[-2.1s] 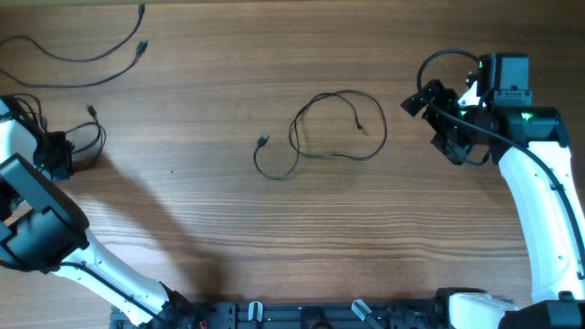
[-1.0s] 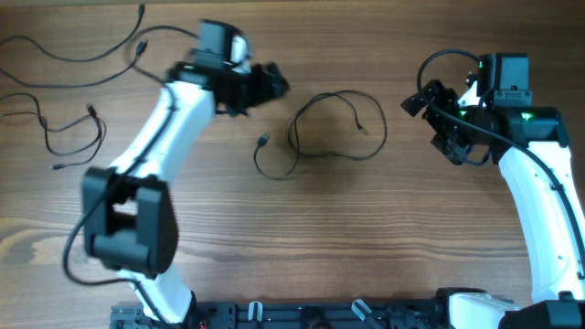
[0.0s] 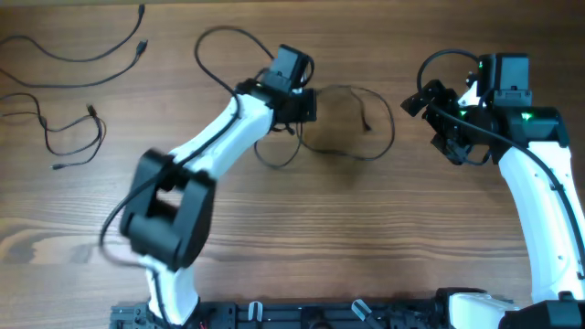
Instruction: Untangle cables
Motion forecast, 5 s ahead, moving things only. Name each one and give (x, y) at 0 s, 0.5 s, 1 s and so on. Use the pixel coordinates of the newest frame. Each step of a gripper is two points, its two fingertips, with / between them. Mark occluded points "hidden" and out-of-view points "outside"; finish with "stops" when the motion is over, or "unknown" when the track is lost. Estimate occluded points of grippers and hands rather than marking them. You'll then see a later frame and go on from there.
long black USB cable: (329, 126) (282, 78) (303, 143) (302, 132) (301, 129) (283, 118) (202, 87) (170, 149) (108, 182) (80, 209) (73, 214)
robot's left gripper: (306, 108)/(306, 108) (263, 6)/(263, 6) (282, 125)/(282, 125) (258, 118)/(290, 91) (231, 132)/(258, 122) (249, 129)/(249, 129) (165, 16)/(165, 16) (90, 73)/(90, 73) outside outside outside

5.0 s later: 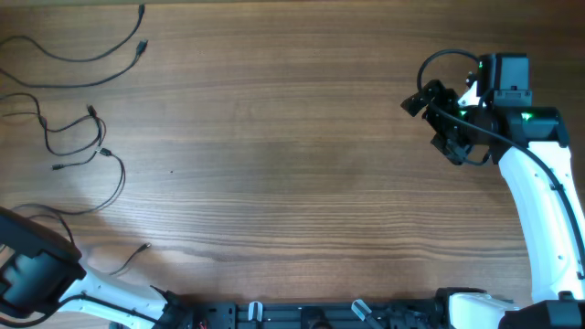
long black USB cable: (73, 214) (71, 217) (71, 217) (67, 210) (66, 209) (66, 211) (66, 217) (66, 224) stops
robot's left gripper: outside outside outside outside outside (112, 175)/(112, 175) (127, 211)/(127, 211) (148, 182)/(172, 145) (199, 214)/(238, 207) (188, 229)/(233, 224) (189, 199)/(237, 226)

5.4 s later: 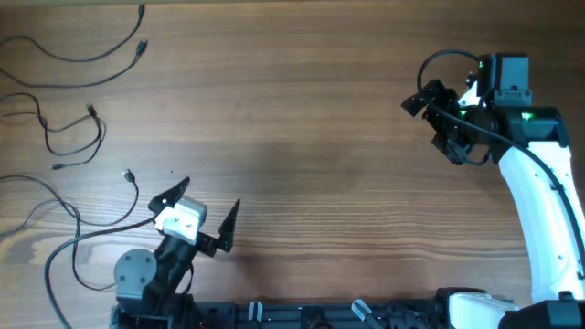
robot's left gripper: (190, 179)/(237, 200) (178, 168)/(226, 179) (169, 173)/(216, 177) (168, 173)/(216, 178) stops
robot's right gripper: (404, 104)/(434, 139) (404, 104)/(434, 139) (404, 104)/(434, 139) (404, 104)/(434, 139) (404, 104)/(434, 139) (404, 104)/(434, 139) (435, 95)/(472, 126) (440, 142)/(487, 147) (428, 164)/(475, 165) (424, 167)/(474, 166) (424, 167)/(474, 166)

